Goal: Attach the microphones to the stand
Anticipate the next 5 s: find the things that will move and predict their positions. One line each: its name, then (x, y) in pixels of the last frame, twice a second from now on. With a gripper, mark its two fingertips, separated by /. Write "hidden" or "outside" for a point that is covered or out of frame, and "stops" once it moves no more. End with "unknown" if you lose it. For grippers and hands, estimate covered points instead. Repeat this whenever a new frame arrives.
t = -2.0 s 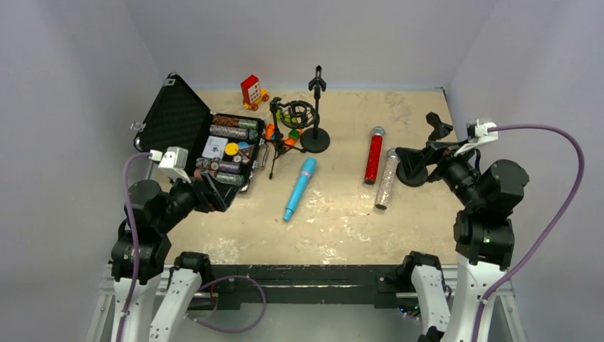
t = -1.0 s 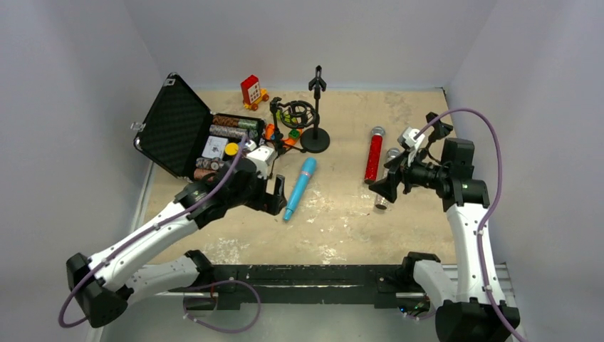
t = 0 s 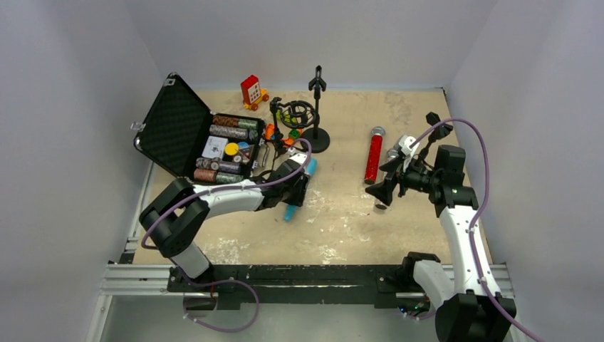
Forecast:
blue microphone: (300, 189) (303, 191) (318, 178) (343, 142) (355, 138) (358, 137) (357, 143) (354, 153) (349, 160) (347, 161) (340, 162)
robot's left gripper: (292, 193)/(303, 197) (293, 196)/(302, 199) (308, 190)/(316, 194) (338, 148)/(344, 152) (350, 153)/(356, 158) (354, 150)/(360, 154) (337, 160)/(347, 173) (328, 147)/(338, 164) (344, 149)/(353, 160) (353, 147)/(360, 157) (346, 148)/(351, 155)
robot's right gripper: (366, 188)/(379, 167) (365, 190)/(378, 169) (363, 192)/(372, 171) (365, 165)/(370, 146) (357, 140)/(360, 129) (351, 141)/(352, 135) (351, 143)/(351, 138) (347, 163)/(347, 155) (343, 168)/(343, 160) (343, 170)/(342, 162) (343, 177)/(341, 158)

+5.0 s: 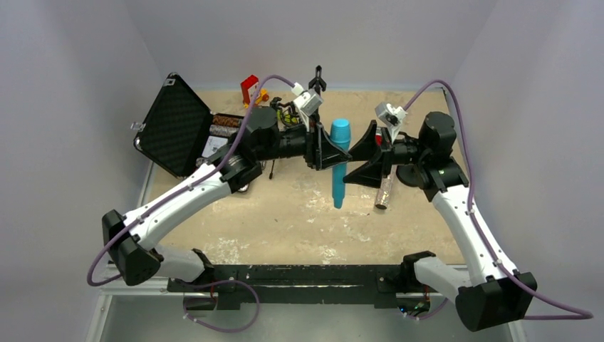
blue microphone: (340, 162) (283, 128) (284, 97) (278, 143) (277, 153) (283, 101) (289, 49) (293, 58) (298, 83) (301, 114) (299, 120)
robot's left gripper: (345, 148)/(351, 155) (286, 113)/(296, 122) (286, 81)/(297, 88) (286, 128)/(292, 139) (282, 168)/(286, 181) (283, 123)/(290, 135) (291, 32)/(304, 38) (291, 42)/(303, 47) (297, 68)/(308, 72) (295, 90)/(310, 94) (275, 89)/(297, 98)
robot's right gripper: (343, 177)/(341, 158) (347, 191)/(347, 161) (352, 193)/(360, 164) (392, 143)/(421, 120) (422, 124)/(453, 116) (388, 146)/(408, 123) (371, 178)/(382, 156) (370, 181)/(381, 157) stops

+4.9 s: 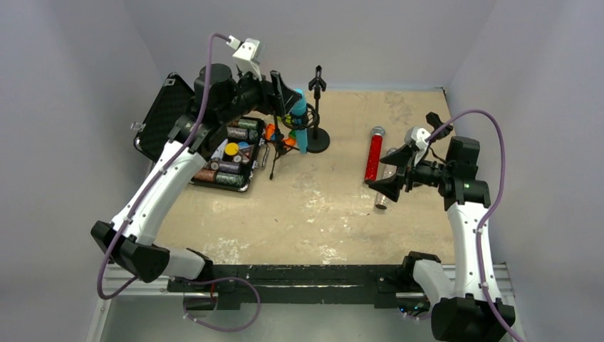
silver glitter microphone: (387, 179) (387, 179) (387, 179) (387, 179) (387, 179) (387, 178) (384, 177) (374, 175) (361, 173) (357, 170) (358, 170)
red glitter microphone: (375, 155) (375, 155) (375, 155) (375, 155) (375, 155) (375, 155) (374, 155) (366, 153) (355, 150) (343, 147) (341, 146)
black round-base microphone stand: (422, 153) (422, 153) (422, 153) (422, 153) (422, 152) (423, 149) (418, 151) (401, 170) (381, 179) (377, 184) (377, 185)
robot's left gripper: (278, 87)/(300, 95) (242, 146)/(268, 158) (235, 168)/(259, 186) (233, 169)/(257, 188) (233, 170)/(258, 188) (233, 169)/(257, 188) (236, 172)/(259, 191) (241, 174)/(262, 195) (248, 177)/(266, 201) (263, 182)/(276, 207) (287, 192)/(298, 216)
robot's right gripper: (370, 183)/(380, 160) (380, 173)/(399, 148) (421, 105)/(457, 91) (429, 117)/(457, 106) (424, 124)/(440, 116) (429, 118)/(431, 117) (418, 125)/(421, 123) (399, 142)/(401, 140) (373, 155)/(374, 152) (370, 174)/(373, 156) (377, 155)/(384, 130)

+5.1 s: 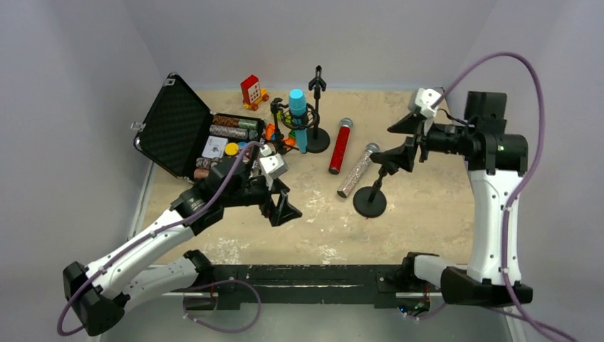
robot's left gripper: (290, 191)/(301, 213) (314, 182)/(328, 202) (334, 174)/(347, 194) (349, 172)/(353, 199) (363, 168)/(366, 191) (375, 168)/(378, 189) (347, 180)/(352, 201) (334, 180)/(345, 198) (331, 185)/(347, 197) (338, 182)/(353, 191) (341, 186)/(353, 193)
robot's right gripper: (380, 154)/(388, 130) (391, 166)/(404, 147) (398, 166)/(413, 147) (395, 176)/(408, 144) (382, 171)/(387, 141) (379, 163)/(381, 149) (382, 160)/(383, 155) (380, 156)/(384, 131) (387, 140)/(405, 119) (391, 135)/(408, 121) (391, 136)/(407, 123)

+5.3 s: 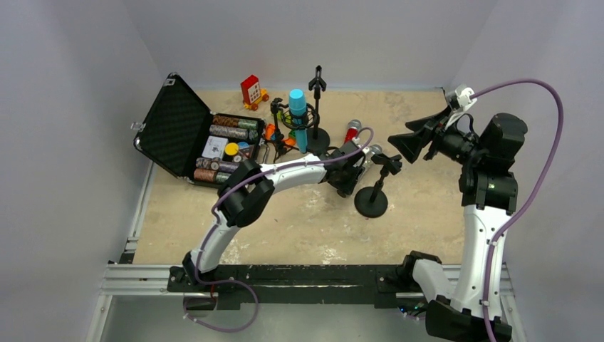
silver glitter microphone: (361, 172) (341, 178) (324, 168) (336, 129) (350, 108) (347, 131) (341, 151) (334, 158) (308, 180) (304, 184) (329, 156)
robot's left gripper: (342, 187)/(351, 192) (320, 199)/(329, 205) (305, 198)/(314, 204) (322, 154)/(329, 161) (340, 149)/(346, 156) (306, 155)/(315, 175) (337, 135)/(343, 156) (345, 145)/(347, 155) (309, 170)/(312, 182) (307, 175)/(311, 186) (332, 146)/(336, 158)
robot's right gripper: (391, 136)/(407, 123) (391, 137)/(407, 124) (373, 156)/(382, 135) (348, 154)/(352, 130) (331, 135)/(332, 128) (335, 157)/(335, 146) (331, 181)/(329, 169) (333, 190)/(330, 164) (382, 176)/(397, 143) (386, 173)/(393, 145) (387, 168)/(389, 158)

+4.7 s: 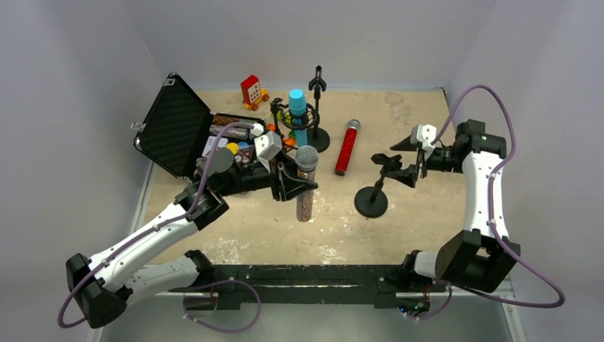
silver glitter microphone: (306, 182) (340, 142) (372, 141) (377, 141) (382, 142) (385, 144) (387, 145) stops
robot's left gripper: (313, 171)/(317, 183) (348, 131)/(352, 144) (383, 133)/(385, 145) (392, 134)/(395, 146) (395, 133)/(398, 145) (396, 135)/(399, 147) (400, 135)/(403, 147) (393, 139)/(398, 156) (366, 137)/(376, 163) (321, 166)/(333, 191) (287, 187)/(302, 210)
robot's right gripper: (386, 173)/(391, 149) (387, 168)/(389, 160) (387, 170)/(388, 159) (387, 171)/(389, 159) (387, 172)/(390, 159) (388, 169)/(389, 162) (387, 170)/(389, 161) (384, 177)/(388, 156) (386, 175)/(392, 153) (396, 170)/(406, 146) (388, 192)/(397, 170)

